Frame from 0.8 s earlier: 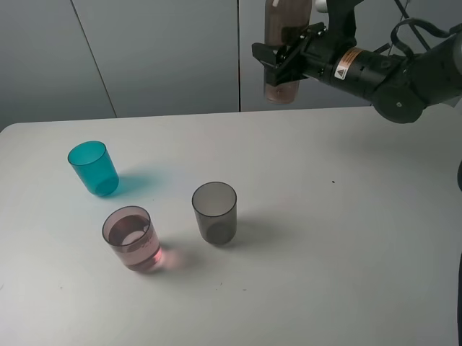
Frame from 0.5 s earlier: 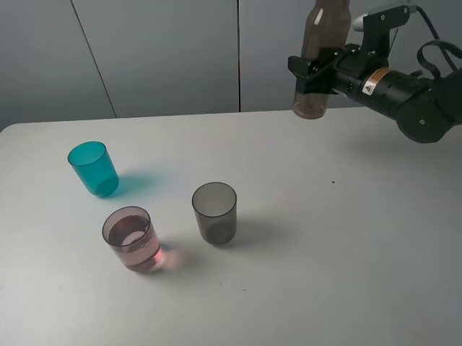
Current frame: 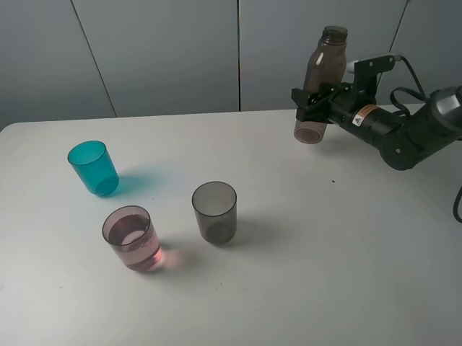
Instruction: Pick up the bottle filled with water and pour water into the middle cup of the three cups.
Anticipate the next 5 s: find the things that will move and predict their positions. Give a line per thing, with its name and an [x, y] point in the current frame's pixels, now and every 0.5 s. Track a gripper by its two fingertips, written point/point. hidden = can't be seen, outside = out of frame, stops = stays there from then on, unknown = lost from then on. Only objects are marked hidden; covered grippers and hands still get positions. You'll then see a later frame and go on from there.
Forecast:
translucent brown bottle: [321, 86] [313, 100] [313, 104] stops
black robot gripper: [293, 94]/[320, 86] [286, 108]/[313, 98] [284, 114]/[313, 103] [288, 124]/[325, 110] [305, 121]/[350, 105] outside outside outside outside outside outside

